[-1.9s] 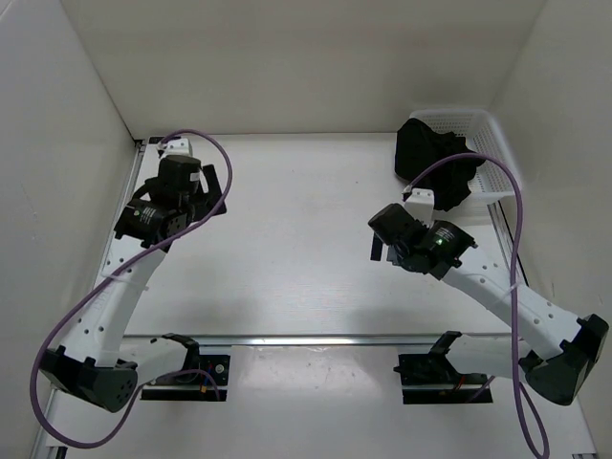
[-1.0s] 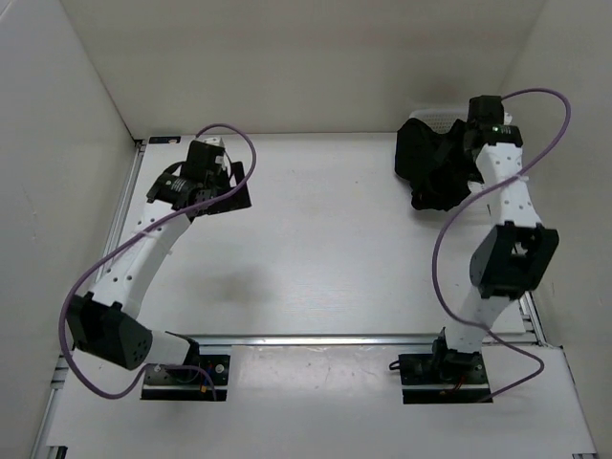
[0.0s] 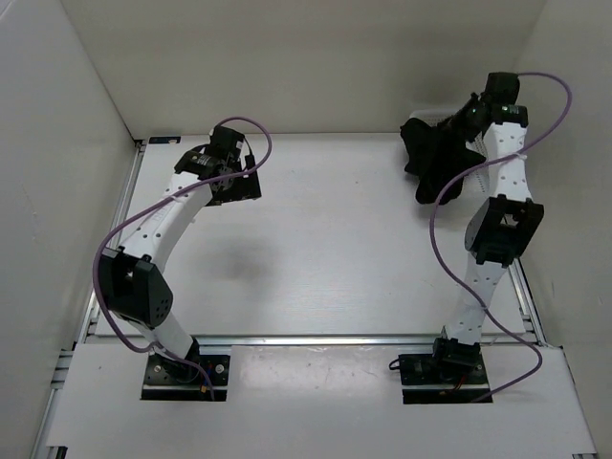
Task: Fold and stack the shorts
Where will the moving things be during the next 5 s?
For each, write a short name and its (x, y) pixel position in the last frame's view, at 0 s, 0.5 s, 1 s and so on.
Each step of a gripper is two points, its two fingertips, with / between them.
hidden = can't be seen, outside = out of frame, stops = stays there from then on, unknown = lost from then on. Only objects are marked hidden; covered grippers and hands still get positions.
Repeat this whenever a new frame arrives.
black shorts: (440, 158) (393, 155) (326, 234) (297, 269) (299, 267) (302, 253) (283, 208) (301, 221) (303, 223) (303, 223) (287, 218)
robot's left gripper: (222, 202)/(254, 197) (191, 197)/(223, 184) (184, 209)/(213, 193) (218, 285)/(246, 271) (239, 282)/(240, 281) (217, 198)/(217, 198) (213, 127)/(233, 115) (209, 231)/(237, 219) (236, 294)/(264, 280) (256, 280)/(257, 280) (238, 215)/(238, 215)
robot's right gripper: (444, 130)/(444, 130) (358, 81)/(358, 81) (376, 159)/(400, 168) (356, 257)/(384, 263) (361, 275)/(365, 275) (371, 227)/(371, 227) (380, 192)/(389, 195) (374, 223)/(392, 227) (376, 245)/(397, 257) (373, 236)/(382, 241) (368, 194)/(368, 194)

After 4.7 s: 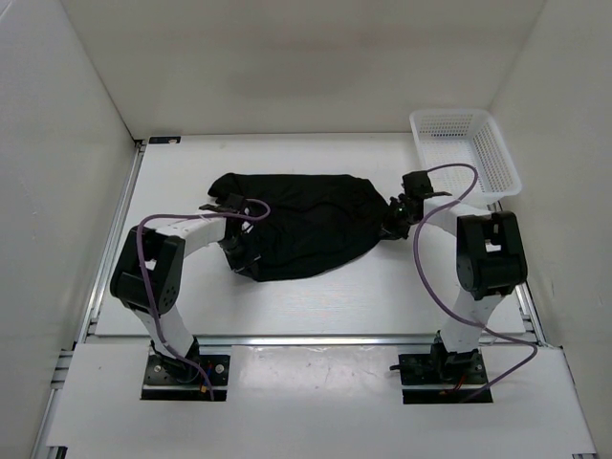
black shorts: (303, 223) (281, 216) (260, 210) (259, 208) (270, 194) (314, 191) (327, 234) (327, 234) (327, 233) (327, 230) (330, 218)
robot's left gripper: (257, 277)/(257, 277) (222, 172)/(222, 172) (214, 182)/(214, 182) (208, 184)/(208, 184) (200, 169)/(200, 169) (208, 213)/(211, 212) (212, 269)/(228, 258) (220, 283)/(231, 276) (225, 273)/(225, 273) (224, 265)/(224, 265) (220, 223)/(220, 223)
robot's right gripper: (375, 236)/(376, 236) (369, 158)/(369, 158) (320, 207)/(339, 212) (304, 249)/(322, 255) (331, 177)/(331, 177) (389, 199)/(389, 199) (398, 265)/(405, 268) (383, 281)/(396, 291) (390, 275)/(398, 280) (396, 273)/(396, 273) (401, 225)/(401, 225)

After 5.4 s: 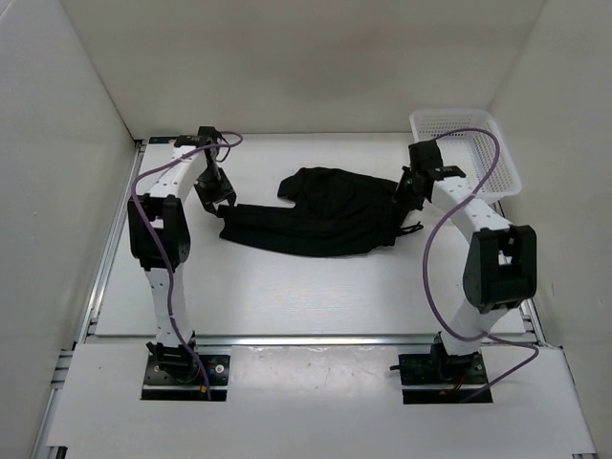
black shorts: (328, 215) (328, 216) (328, 216) (327, 214) (325, 210) (325, 208) (322, 203) (319, 193) (325, 221) (325, 240) (326, 239)
robot's left gripper: (218, 216)/(232, 209) (212, 222)/(224, 216) (221, 226)/(244, 215) (234, 212)/(234, 212) (231, 179)/(231, 179) (228, 179)/(228, 179) (228, 183)/(228, 183) (201, 169)/(201, 169) (216, 248)/(239, 235) (207, 278)/(233, 264) (216, 299)/(237, 285)
robot's right gripper: (396, 206)/(396, 206) (389, 213)/(405, 220) (365, 220)/(381, 228) (377, 222)/(377, 222) (386, 187)/(386, 187) (367, 202)/(382, 210) (370, 215)/(370, 215) (395, 155)/(395, 155) (403, 259)/(417, 266) (391, 284)/(407, 297) (385, 281)/(396, 293)

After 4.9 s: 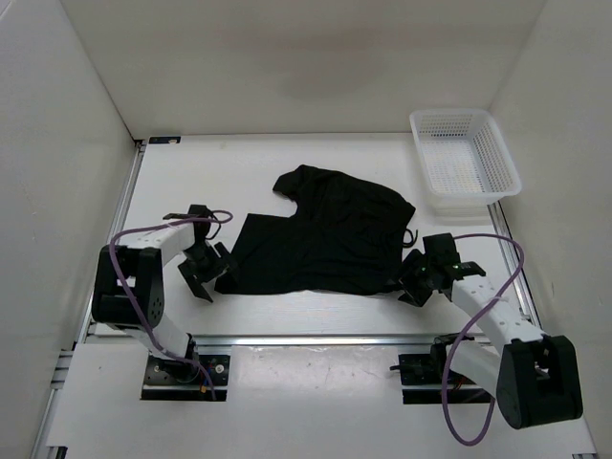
black shorts: (325, 240) (327, 236) (317, 187) (314, 193) (319, 251) stops
robot's left gripper: (213, 300)/(237, 283) (232, 283)/(232, 283) (224, 126)/(224, 126) (213, 217)/(214, 216) (209, 233)/(229, 218) (250, 197)/(273, 189) (258, 195)/(273, 189) (260, 185)/(260, 185) (234, 177)/(235, 176) (257, 185)/(277, 175) (253, 195)/(253, 195)
robot's right gripper: (385, 282)/(399, 296) (394, 275)/(394, 275) (401, 129)/(402, 129) (396, 210)/(397, 210) (413, 242)/(419, 245) (397, 215)/(407, 220) (384, 191)/(401, 196) (388, 202)/(388, 202) stops

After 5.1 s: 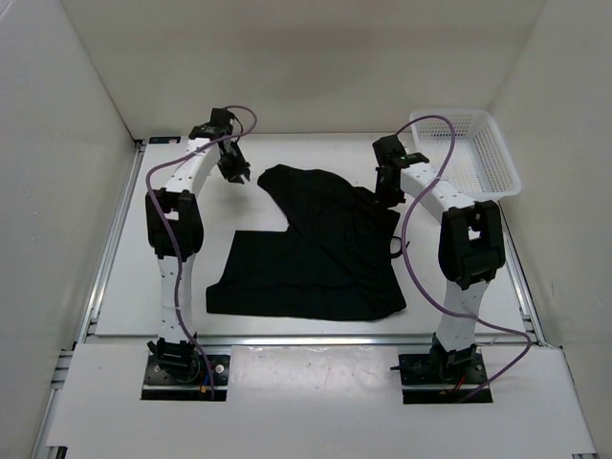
black shorts: (318, 255) (318, 255) (315, 256) (312, 259) (311, 260) (310, 259) (309, 256) (308, 253) (306, 247) (306, 240) (306, 239)
robot's left gripper: (245, 183)/(250, 180) (265, 189)/(280, 180) (261, 196)/(261, 196) (221, 214)/(245, 204) (231, 194)/(252, 186) (248, 202)/(248, 202) (228, 162)/(228, 162) (224, 167)/(224, 167) (226, 155)/(226, 155) (220, 191)/(244, 179) (213, 204)/(224, 198)
robot's right gripper: (385, 206)/(385, 206) (385, 206)/(385, 206) (386, 207)/(386, 207) (386, 209)/(386, 209) (386, 209)/(386, 209) (386, 209)/(386, 209) (387, 207)/(387, 207) (396, 198)/(396, 198) (395, 195)/(395, 195) (378, 176)/(397, 177) (382, 226)/(390, 227)

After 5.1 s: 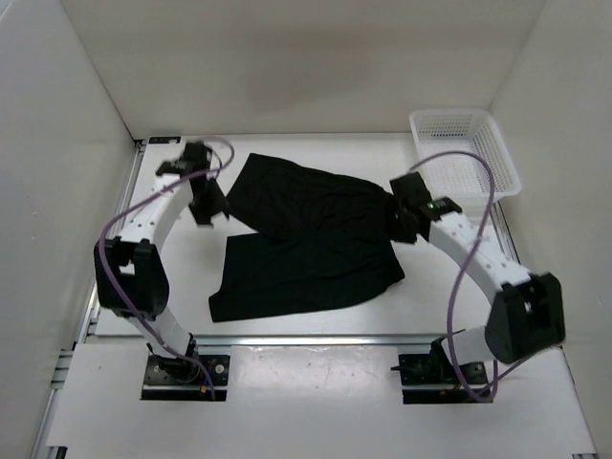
black shorts: (306, 239) (306, 239) (307, 238) (309, 236) (311, 230) (310, 219) (323, 204) (323, 204) (323, 204) (316, 201) (308, 202)
robot's left gripper: (214, 226)/(228, 218) (212, 317)/(235, 298) (227, 318)/(234, 311) (225, 290)/(225, 290) (212, 267)/(212, 267) (233, 168)/(233, 168) (238, 158)/(261, 142) (231, 213)/(256, 200) (246, 224)/(246, 224) (237, 221)/(237, 221) (227, 235)/(228, 234)
robot's right gripper: (381, 235)/(395, 238) (381, 281)/(399, 291) (388, 278)/(401, 289) (393, 277)/(393, 277) (409, 279)/(409, 279) (410, 226)/(410, 226) (397, 180)/(418, 193) (400, 226)/(418, 237) (385, 228)/(404, 244) (384, 219)/(399, 237) (385, 227)/(386, 227)

